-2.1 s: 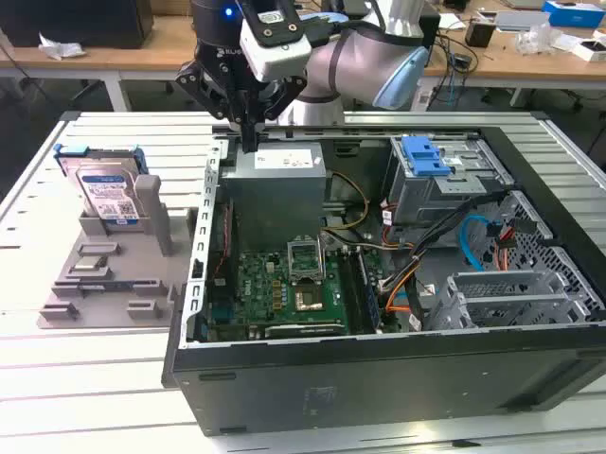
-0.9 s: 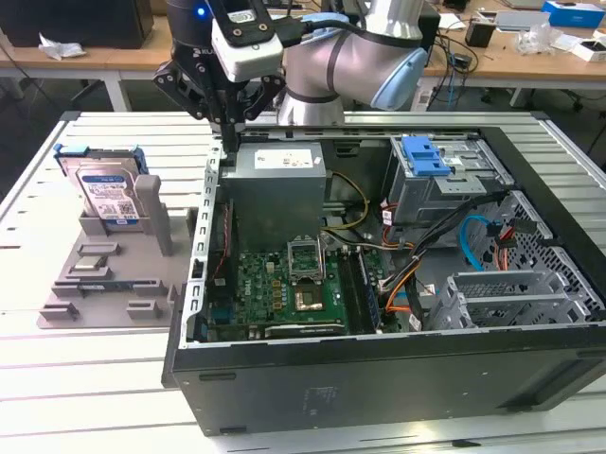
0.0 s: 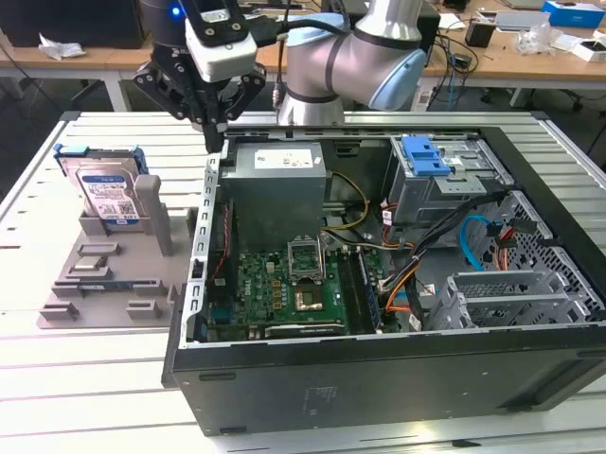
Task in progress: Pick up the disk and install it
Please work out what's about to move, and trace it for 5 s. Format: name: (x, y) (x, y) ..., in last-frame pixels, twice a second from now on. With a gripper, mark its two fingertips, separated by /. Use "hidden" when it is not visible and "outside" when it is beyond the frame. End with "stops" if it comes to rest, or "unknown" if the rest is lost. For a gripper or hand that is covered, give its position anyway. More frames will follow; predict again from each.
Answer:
gripper: (222, 149)/(221, 149) (200, 149)/(200, 149) (192, 149)/(191, 149) (184, 149)/(183, 149) (174, 149)/(174, 149) (165, 149)/(164, 149) (151, 150)/(150, 150) (136, 150)/(136, 150) (117, 151)/(116, 150) (105, 151)/(105, 151) (94, 151)/(93, 151)

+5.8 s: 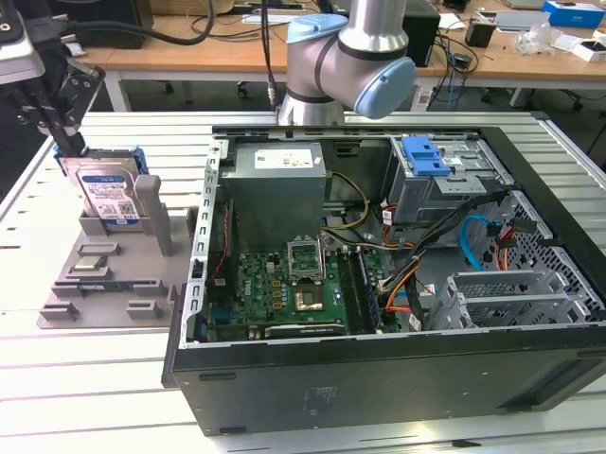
gripper: (77, 152)/(77, 152) (67, 153)/(67, 153) (59, 153)/(58, 153) (54, 152)/(54, 152) (53, 148)/(52, 148) (51, 143)/(51, 143) (54, 140)/(53, 140) stops

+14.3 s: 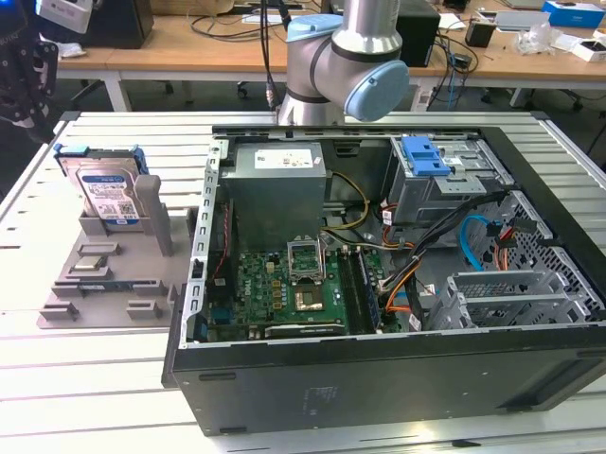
gripper: (45, 139)/(45, 139) (45, 139)/(44, 139) (44, 139)/(44, 139) (44, 139)/(44, 139) (44, 139)/(44, 139) (48, 135)/(40, 144) (52, 129)/(35, 148) (53, 128)/(36, 147) (58, 124)/(41, 142) (64, 119)/(48, 137) (67, 117)/(52, 135)

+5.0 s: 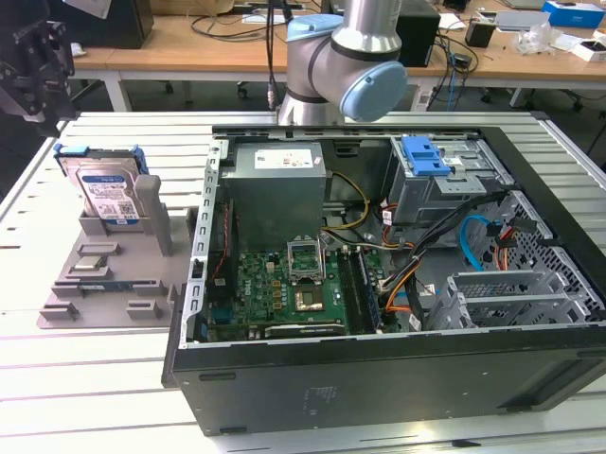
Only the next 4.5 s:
gripper: (67, 117)/(52, 135) (71, 114)/(57, 132) (74, 112)/(60, 129) (77, 112)/(64, 129) (82, 114)/(69, 131) (84, 120)/(72, 137) (82, 124)/(70, 141) (83, 127)/(71, 145) (84, 131)/(73, 149) (86, 135)/(75, 153)

